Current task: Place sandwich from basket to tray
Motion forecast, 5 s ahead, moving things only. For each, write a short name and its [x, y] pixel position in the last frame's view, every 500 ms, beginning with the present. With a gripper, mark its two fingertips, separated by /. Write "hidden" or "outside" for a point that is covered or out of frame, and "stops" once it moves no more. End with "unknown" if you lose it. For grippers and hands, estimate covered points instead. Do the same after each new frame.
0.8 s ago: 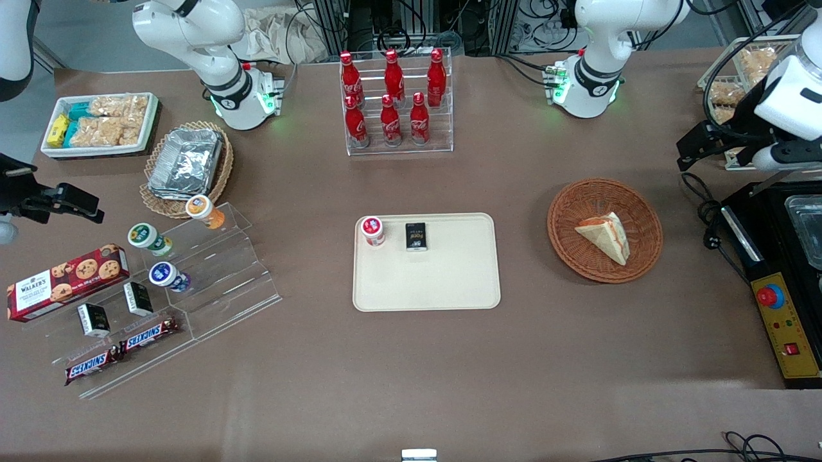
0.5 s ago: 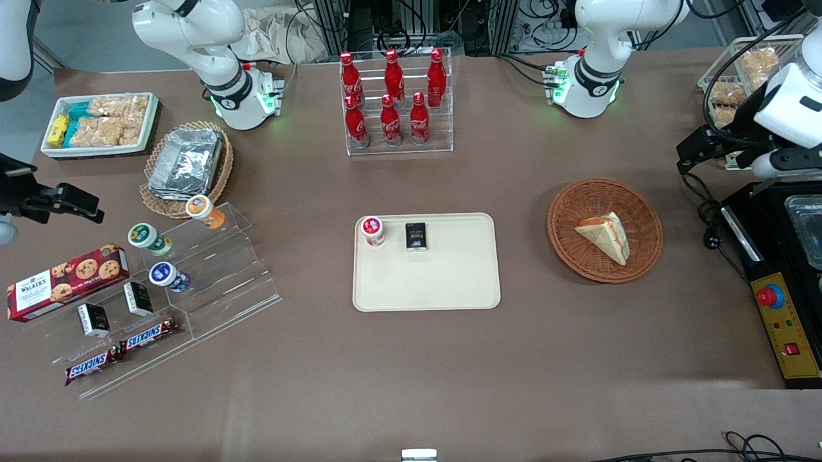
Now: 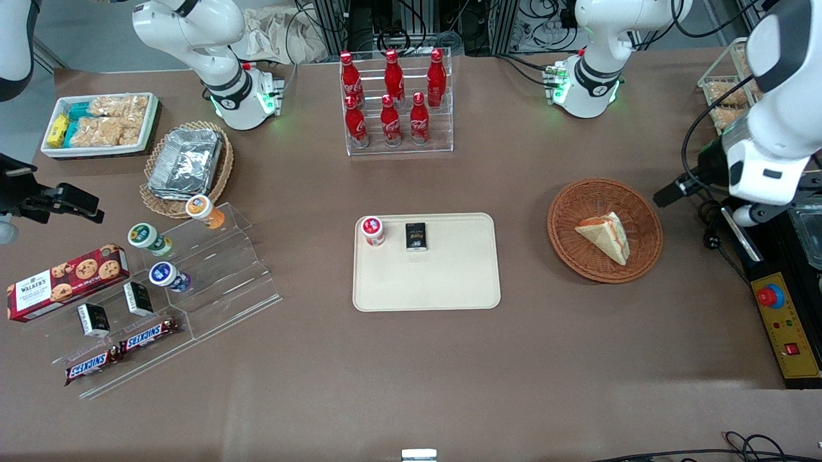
triangular wrapped sandwich: [608, 236] [608, 236] [608, 236] [608, 236] [608, 236] [617, 232] [602, 219] [558, 219] [506, 250] [487, 265] [480, 271]
gripper: [659, 204]/[697, 181] [630, 224]/[651, 195] [614, 232]/[630, 203] [605, 234]/[620, 207] [603, 231]/[610, 218] [610, 226]/[615, 218] [621, 203]/[628, 198] [554, 188]/[563, 185] [503, 228]/[511, 227] [481, 248]/[489, 247] [472, 258]/[488, 256]

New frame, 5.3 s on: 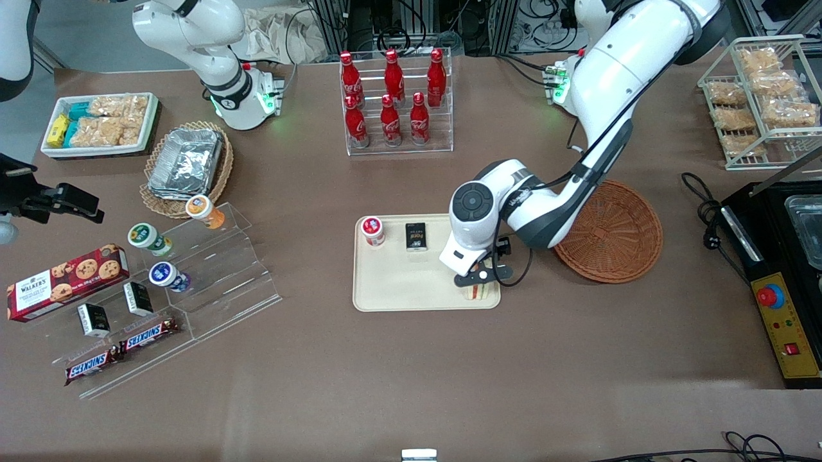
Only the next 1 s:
gripper: [464, 265]/[495, 259] [501, 273]/[538, 256] [601, 242]/[641, 218]

